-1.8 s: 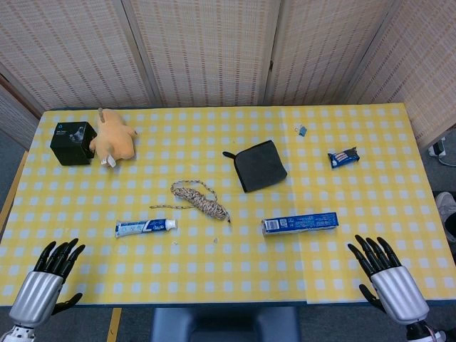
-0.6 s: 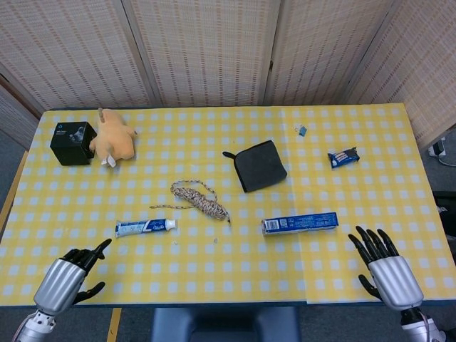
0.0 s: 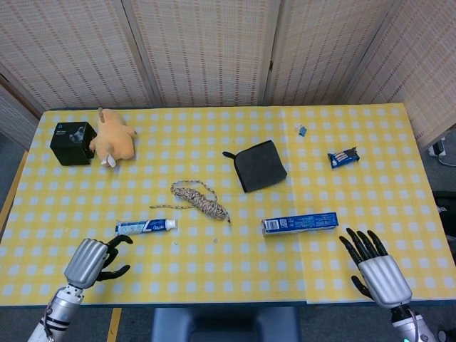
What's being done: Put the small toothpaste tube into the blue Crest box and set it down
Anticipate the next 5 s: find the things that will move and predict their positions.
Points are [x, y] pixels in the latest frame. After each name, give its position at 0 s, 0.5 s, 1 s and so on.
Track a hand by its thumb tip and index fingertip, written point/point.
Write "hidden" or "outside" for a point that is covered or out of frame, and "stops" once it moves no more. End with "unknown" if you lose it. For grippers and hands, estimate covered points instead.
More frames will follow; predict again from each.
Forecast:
small toothpaste tube: [145, 227] [145, 227] [145, 227] [145, 227] [145, 226] [145, 224] [147, 218] [151, 215] [151, 216] [147, 217] [144, 215]
left robot hand: [130, 266]/[133, 242] [147, 247]/[150, 222] [147, 239]/[150, 216] [154, 236]/[157, 216] [159, 233]/[163, 217] [159, 229]/[161, 217] [157, 221]/[158, 209] [153, 217]/[152, 201] [149, 219]/[146, 201] [144, 220]/[142, 202] [140, 218]/[138, 200]
right robot hand: [352, 276]/[340, 237] [356, 273]/[343, 233] [355, 271]/[344, 232] [355, 269]/[345, 230] [356, 267]/[345, 228] [355, 268]/[344, 229] [352, 270]/[340, 230] [339, 269]/[326, 231] [327, 262]/[313, 225] [315, 248]/[303, 217] [303, 237]/[293, 210]

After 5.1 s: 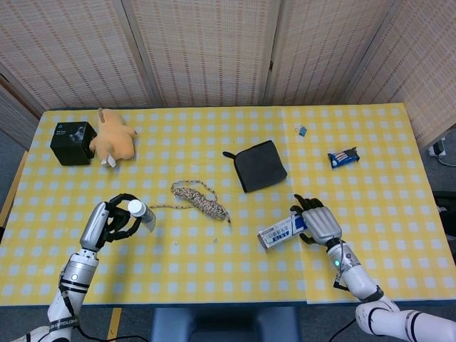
small toothpaste tube: [143, 214] [143, 215] [143, 212] [145, 199] [160, 193] [178, 193] [200, 200] [206, 201] [203, 196] stops
blue Crest toothpaste box: [294, 227] [294, 228] [289, 225] [264, 227] [239, 226] [225, 223] [220, 221] [218, 220] [220, 220] [223, 220] [224, 220]
left robot hand: [140, 218]/[138, 200] [140, 219]/[138, 201] [139, 217]/[138, 199] [140, 204]/[139, 184] [155, 199]/[153, 176] [174, 199]/[173, 176] [195, 206]/[194, 182] [201, 205]/[198, 179] [196, 200]/[189, 171] [192, 195]/[183, 167] [193, 193]/[183, 166]
right robot hand: [300, 234]/[291, 209] [301, 235]/[294, 212] [295, 233]/[291, 212] [269, 236]/[268, 213] [244, 236]/[243, 214] [230, 232]/[231, 210] [223, 230]/[224, 207] [222, 230]/[222, 207] [224, 230]/[225, 207] [227, 230]/[229, 206] [229, 229]/[231, 205]

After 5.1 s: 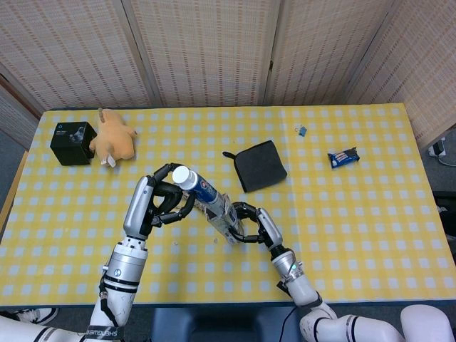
small toothpaste tube: [203, 192] [202, 191] [203, 190] [205, 190] [205, 189] [206, 192] [213, 203] [222, 214] [227, 218] [228, 219] [231, 216]
blue Crest toothpaste box: [224, 220] [224, 223] [225, 225] [226, 226] [227, 229] [227, 230] [228, 228] [229, 228] [229, 229] [230, 229] [233, 228]
left robot hand: [193, 193]/[183, 166] [191, 191]/[178, 164] [192, 190]/[177, 162] [195, 190]/[179, 161] [194, 188]/[178, 160] [195, 192]/[182, 164] [203, 204]/[196, 177] [214, 221]/[198, 162] [215, 224]/[193, 152] [212, 230]/[192, 158] [206, 246]/[197, 180]
right robot hand: [229, 229]/[232, 205] [229, 233]/[230, 208] [230, 235]/[232, 209] [231, 238]/[232, 211] [231, 240]/[233, 212] [232, 240]/[233, 212] [232, 238]/[234, 210] [232, 238]/[234, 210] [233, 239]/[236, 211] [234, 239]/[237, 211] [236, 238]/[240, 210]

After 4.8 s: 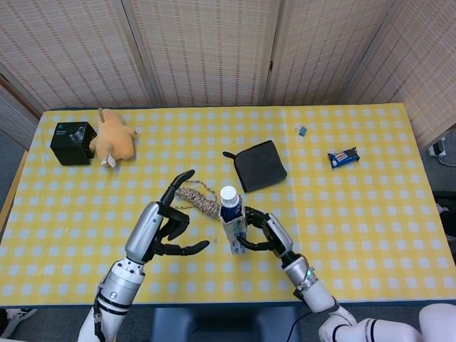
small toothpaste tube: [232, 214] [228, 217] [223, 220] [221, 222] [223, 224] [225, 228] [226, 232] [229, 235] hidden hidden hidden
blue Crest toothpaste box: [234, 227] [231, 229] [228, 233] [226, 234] [226, 234] [226, 233] [227, 233] [230, 234] [253, 236] [272, 235] [278, 234]
left robot hand: [209, 242]/[195, 171] [201, 251]/[202, 194] [210, 257]/[215, 204] [215, 258]/[223, 207] [216, 257]/[223, 205] [218, 262]/[228, 212] [217, 264]/[228, 217] [198, 247]/[202, 200] [148, 235]/[153, 193] [124, 234]/[128, 190] [109, 242]/[111, 197]
right robot hand: [237, 237]/[242, 209] [234, 239]/[237, 212] [231, 243]/[234, 214] [230, 245]/[232, 216] [230, 245]/[233, 216] [230, 244]/[233, 215] [231, 243]/[233, 214] [236, 245]/[233, 216] [261, 244]/[257, 214] [279, 243]/[272, 212] [300, 243]/[293, 208]

